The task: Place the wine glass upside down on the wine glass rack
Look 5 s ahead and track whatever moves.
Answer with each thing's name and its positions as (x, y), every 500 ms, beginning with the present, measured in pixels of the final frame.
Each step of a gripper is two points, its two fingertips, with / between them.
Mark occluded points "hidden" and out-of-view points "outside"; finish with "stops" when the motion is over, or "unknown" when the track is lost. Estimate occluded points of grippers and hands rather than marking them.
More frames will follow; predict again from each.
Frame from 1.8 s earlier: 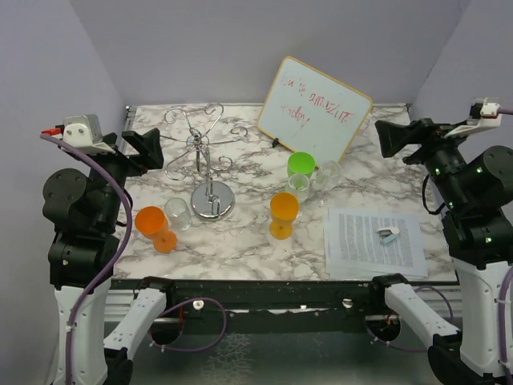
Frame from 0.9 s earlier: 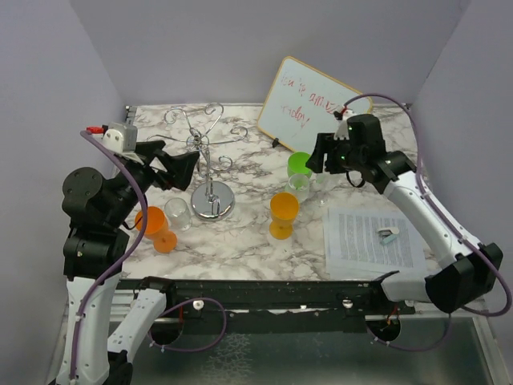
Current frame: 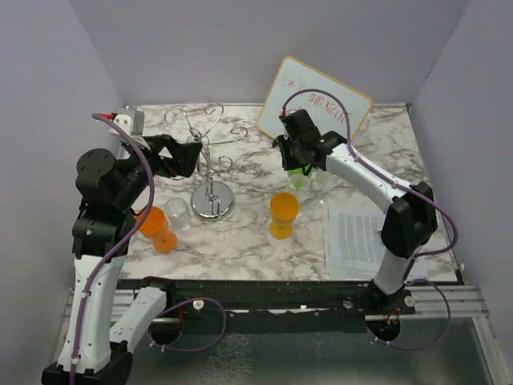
green wine glass: (301, 168) (296, 153) (306, 122) (314, 100) (314, 99) (314, 104) (319, 103) (321, 103) (318, 104) (305, 105) (305, 116)
robot's left gripper: (170, 137)/(200, 142) (173, 137)/(202, 140) (194, 123)/(211, 115) (262, 107)/(272, 99) (289, 96)/(297, 83) (286, 84)/(290, 74) (283, 93)/(289, 81) (292, 83)/(295, 76) (295, 79)/(296, 78) (290, 81)/(290, 81) (311, 104)/(312, 104)
robot's right gripper: (284, 165)/(290, 164) (285, 153)/(285, 153) (308, 121)/(308, 121) (330, 106)/(330, 106) (330, 111)/(331, 111) (331, 114)/(331, 114) (339, 113)/(339, 113) (339, 115)/(339, 115) (334, 118)/(334, 118) (341, 129)/(348, 130) (337, 117)/(345, 117)

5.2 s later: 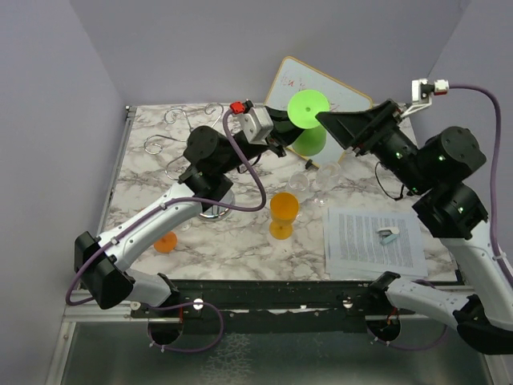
green wine glass: (308, 122) (307, 130) (305, 136) (305, 138) (305, 129) (283, 108) (240, 95) (216, 102) (207, 107) (210, 118) (220, 114)
robot's left gripper: (315, 112)/(316, 112) (316, 121)/(316, 121) (313, 130)/(313, 131) (313, 134)/(313, 134) (294, 118)/(309, 146) (228, 111)/(259, 128) (183, 115)/(218, 121) (176, 119)/(211, 122) (175, 123)/(209, 124) stops
robot's right gripper: (319, 113)/(328, 116) (310, 116)/(316, 120) (311, 116)/(322, 125) (313, 124)/(317, 127) (316, 119)/(316, 119) (284, 93)/(284, 94) (232, 85)/(232, 85) (212, 94)/(212, 94) (203, 100)/(203, 100) (204, 112)/(204, 112) (215, 103)/(216, 103)

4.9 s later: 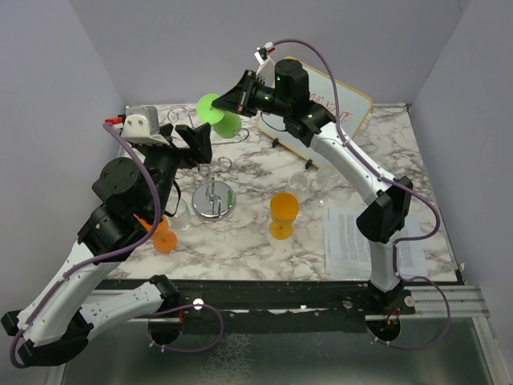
green wine glass: (219, 115) (225, 110) (223, 114) (220, 130) stops
clear wine glass: (326, 180) (326, 180) (326, 180) (326, 180) (326, 180) (326, 180) (326, 180) (326, 180) (326, 175) (332, 150) (337, 127)
robot's left gripper: (173, 124)/(208, 123) (174, 124)/(208, 123) (176, 126)/(210, 125) (177, 127)/(210, 126) (173, 127)/(207, 127) (183, 135)/(219, 141) (224, 147)/(254, 166) (230, 150)/(258, 167) (248, 155)/(274, 175) (271, 155)/(294, 162) (296, 133)/(312, 124)
robot's right gripper: (213, 105)/(214, 105) (219, 99)/(219, 99) (214, 103)/(215, 103) (208, 97)/(220, 100) (216, 98)/(232, 100) (290, 125)/(312, 126) (312, 162)/(327, 163) (319, 170)/(328, 170) (319, 170)/(320, 170) (338, 150)/(339, 150) (347, 131)/(348, 131)

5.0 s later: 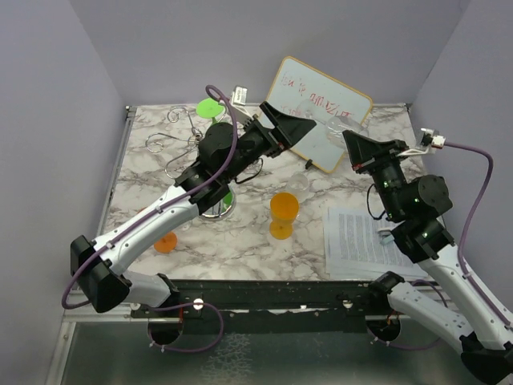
clear wine glass: (337, 126) (328, 119) (327, 115) (327, 112) (321, 103) (316, 110) (313, 122) (312, 124) (307, 124) (282, 126) (255, 127)
robot's left gripper: (297, 131)/(313, 121) (309, 113)/(317, 99) (317, 104)/(318, 101) (320, 98)/(320, 98) (326, 89)/(326, 89) (322, 114)/(322, 115) (319, 120)/(319, 121) (302, 115)/(316, 139) (260, 112)/(286, 138) (207, 123)/(240, 139) (176, 140)/(210, 147)
robot's right gripper: (347, 130)/(348, 130) (344, 127)/(344, 127) (344, 126)/(344, 126) (342, 132)/(344, 134) (348, 137)/(355, 139) (332, 120)/(335, 119) (321, 116)/(322, 118) (321, 122)/(321, 122) (316, 122)/(316, 122) (283, 132)/(283, 132) (254, 120)/(254, 121)

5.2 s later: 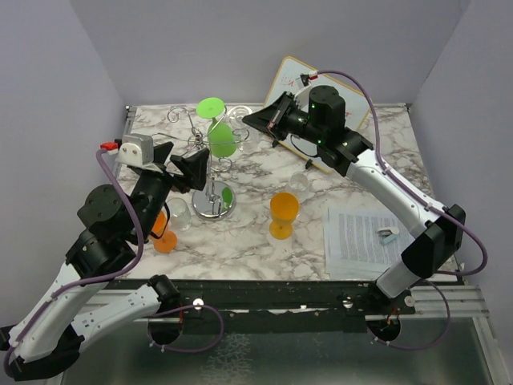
clear wine glass: (244, 128) (235, 136) (232, 142) (237, 145) (250, 142) (252, 152) (249, 157) (246, 157) stops
robot's left gripper: (175, 143)/(208, 149) (176, 147)/(209, 152) (175, 148)/(208, 152) (175, 148)/(209, 151) (169, 148)/(206, 152) (160, 150)/(199, 154) (161, 150)/(199, 155) (166, 150)/(204, 157) (198, 148)/(231, 161) (222, 149)/(252, 163) (215, 146)/(245, 156)
robot's right gripper: (244, 121)/(244, 121) (234, 126)/(234, 126) (231, 135)/(231, 135) (241, 136)/(241, 136) (248, 131)/(248, 132) (238, 125)/(246, 130) (237, 124)/(252, 130) (262, 119)/(280, 122) (294, 190)/(314, 183) (281, 220)/(295, 211) (273, 219)/(275, 217)

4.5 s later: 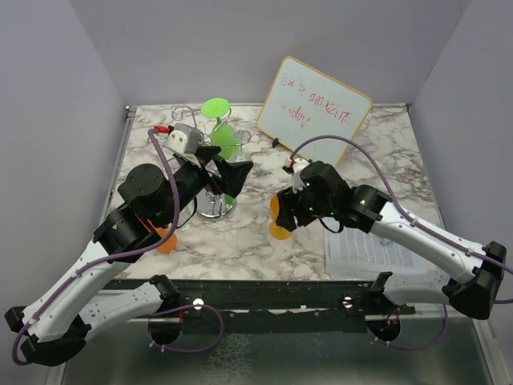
yellow wine glass: (283, 214) (278, 216) (279, 208) (317, 168) (343, 137) (342, 126) (341, 114) (342, 111) (296, 85) (207, 57) (143, 89)
robot's left gripper: (222, 148)/(252, 162) (215, 146)/(245, 156) (219, 145)/(248, 151) (244, 145)/(265, 152) (282, 135)/(294, 125) (318, 106)/(323, 94) (322, 91)/(323, 89) (322, 86)/(322, 86) (290, 38)/(290, 38) (182, 22)/(182, 22) (131, 73)/(131, 72)
robot's right gripper: (278, 220)/(293, 212) (273, 218)/(274, 217) (277, 208)/(277, 208) (323, 172)/(324, 172) (362, 144)/(362, 144) (359, 131)/(359, 131) (356, 132)/(356, 132) (350, 135)/(351, 135) (338, 140)/(351, 131) (334, 137)/(348, 129) (326, 134)/(341, 129)

